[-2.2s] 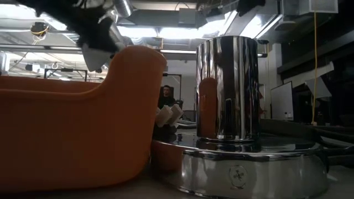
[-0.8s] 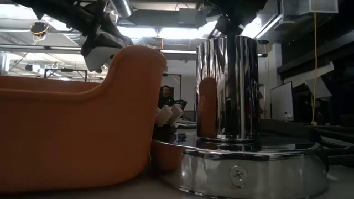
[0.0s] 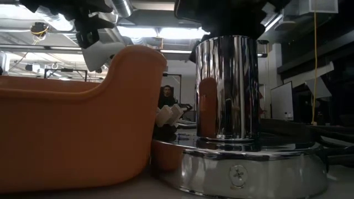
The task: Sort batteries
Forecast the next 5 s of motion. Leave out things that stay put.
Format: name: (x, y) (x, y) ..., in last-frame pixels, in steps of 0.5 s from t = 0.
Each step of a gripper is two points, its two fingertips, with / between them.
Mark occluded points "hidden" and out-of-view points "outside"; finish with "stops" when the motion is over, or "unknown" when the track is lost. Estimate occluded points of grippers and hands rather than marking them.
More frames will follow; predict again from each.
left gripper: (113, 10)/(114, 25) (109, 6)/(111, 22) (105, 1)/(108, 19) (101, 7)/(104, 25) (100, 8)/(103, 26) (100, 8)/(103, 26) (100, 8)/(103, 26) (100, 8)/(103, 26) outside outside outside
right gripper: (210, 86)/(241, 86) (216, 103)/(242, 103) (221, 121)/(243, 121) (220, 122)/(230, 122) (211, 118)/(218, 118) (183, 108)/(190, 108) (158, 62)/(165, 63) (149, 27)/(155, 29) outside outside outside

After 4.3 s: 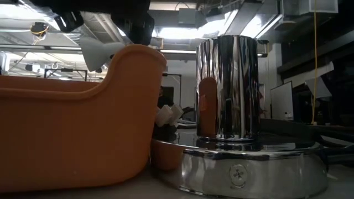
left gripper: outside outside outside outside (60, 0)/(72, 0) (63, 0)/(76, 6) (66, 6)/(79, 17) (66, 17)/(80, 29) (66, 24)/(80, 35) stops
right gripper: outside outside outside outside outside outside (304, 9)/(300, 20) (288, 24)/(290, 32) (278, 56)/(287, 59) (278, 71)/(289, 73) (278, 69)/(289, 71)

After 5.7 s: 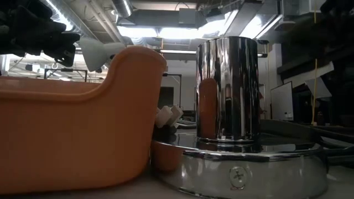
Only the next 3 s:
right gripper: (278, 49)/(285, 61) (278, 50)/(278, 70) stops

